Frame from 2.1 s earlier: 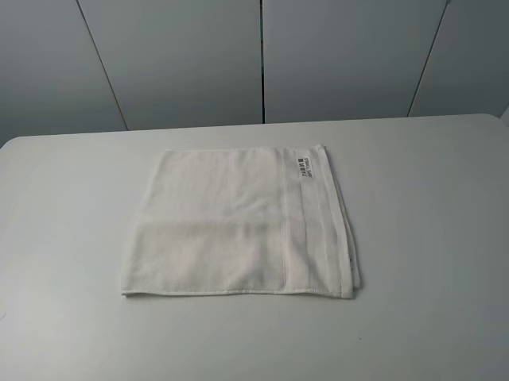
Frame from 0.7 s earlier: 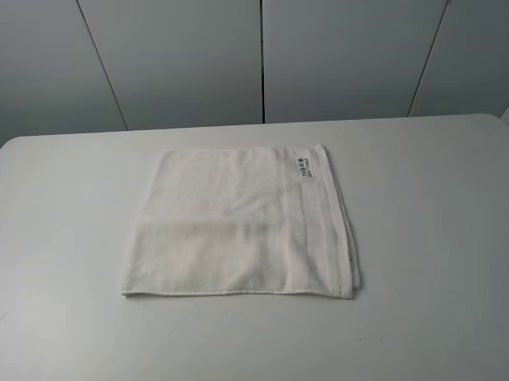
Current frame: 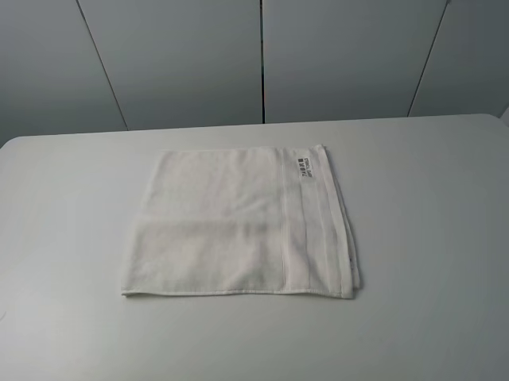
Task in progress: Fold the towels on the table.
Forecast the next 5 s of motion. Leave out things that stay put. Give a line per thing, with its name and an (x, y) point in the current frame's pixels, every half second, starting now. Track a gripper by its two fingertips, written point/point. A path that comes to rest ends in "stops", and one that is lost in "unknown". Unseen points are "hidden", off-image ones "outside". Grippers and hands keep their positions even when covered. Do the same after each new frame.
left gripper: outside (71, 206)/(60, 189) (102, 235)/(90, 205) (132, 279)/(123, 238) (137, 300)/(135, 260) (138, 303)/(138, 264) (138, 304)/(138, 264) (138, 304)/(138, 264) (139, 297)/(139, 267) (142, 277)/(141, 272) (140, 273)/(140, 268)
right gripper: outside (427, 208)/(471, 154) (391, 250)/(417, 189) (350, 302)/(360, 242) (342, 314)/(348, 264) (344, 314)/(348, 265) (345, 318)/(346, 269) (340, 302)/(340, 272) (333, 279)/(334, 273) (333, 279)/(334, 273) (334, 284)/(335, 278)

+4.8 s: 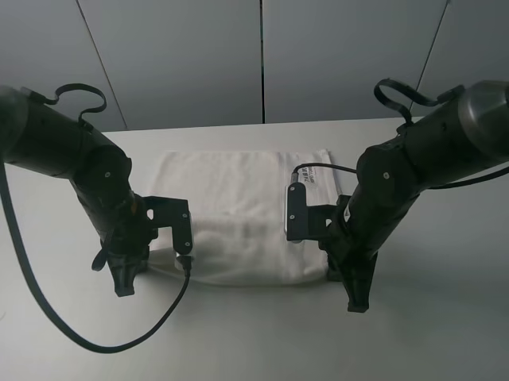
white towel: (242, 218) (245, 235) (246, 235) (246, 226) (247, 219) (246, 211) (244, 202) (247, 201) (245, 203) (246, 205) (246, 207)
left gripper: (142, 270)/(142, 265) (137, 279)/(136, 273) (139, 257)/(138, 252) (134, 238)/(131, 235) (134, 219)/(130, 216) (128, 195)/(124, 193) (132, 181)/(128, 180) (141, 186)/(137, 184) (146, 180)/(139, 178) (146, 171)/(123, 169) (146, 162)/(107, 160)
right gripper: (332, 279)/(332, 273) (340, 296)/(342, 290) (338, 290)/(339, 283) (340, 267)/(343, 262) (337, 239)/(341, 235) (342, 213)/(346, 210) (344, 197)/(348, 194) (344, 191)/(348, 188) (337, 197)/(345, 194) (324, 192)/(355, 186) (310, 186)/(366, 179)

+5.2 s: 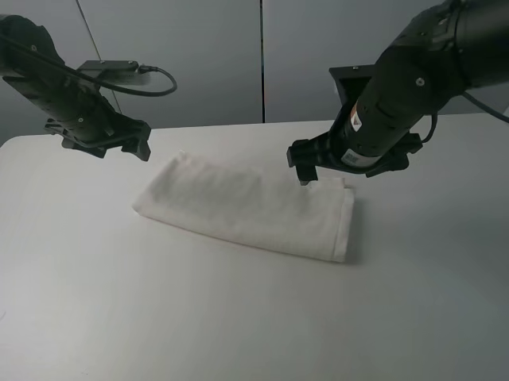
white towel: (247, 208) (246, 208) (246, 208) (246, 208) (245, 208) (240, 207) (232, 202) (223, 196) (213, 192) (202, 190) (199, 191)
left gripper: (146, 159)/(101, 156) (152, 176)/(111, 171) (157, 193)/(121, 186) (157, 193)/(121, 186) (157, 194)/(120, 186) (157, 194)/(121, 186) (157, 194)/(121, 187) (157, 195)/(121, 188) (158, 196)/(122, 189) (160, 197)/(124, 189) (153, 192)/(117, 183)
right gripper: (305, 183)/(370, 175) (310, 198)/(375, 190) (316, 212)/(380, 206) (310, 226)/(371, 224) (301, 228)/(360, 231) (311, 225)/(331, 224) (296, 204)/(306, 203) (275, 179)/(285, 178) (250, 160)/(260, 159) (217, 156)/(227, 156) (201, 157)/(210, 157)

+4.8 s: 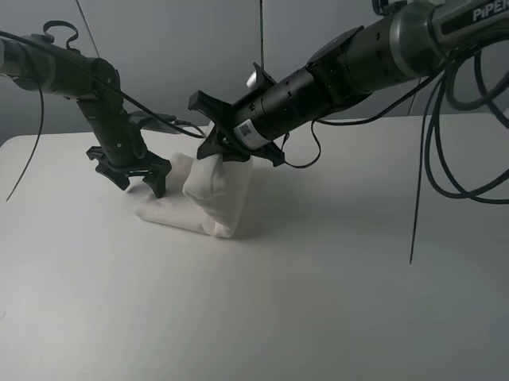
left gripper: (160, 197)/(125, 189) (145, 186)/(108, 177) (129, 182)/(91, 174) (116, 169)/(77, 160) (58, 116)/(18, 105) outside outside outside outside outside outside
right gripper: (200, 157)/(210, 157) (200, 156)/(211, 157) (175, 130)/(219, 154) (174, 135)/(227, 150) (270, 89)/(335, 73) (389, 116)/(454, 105) outside outside outside outside outside

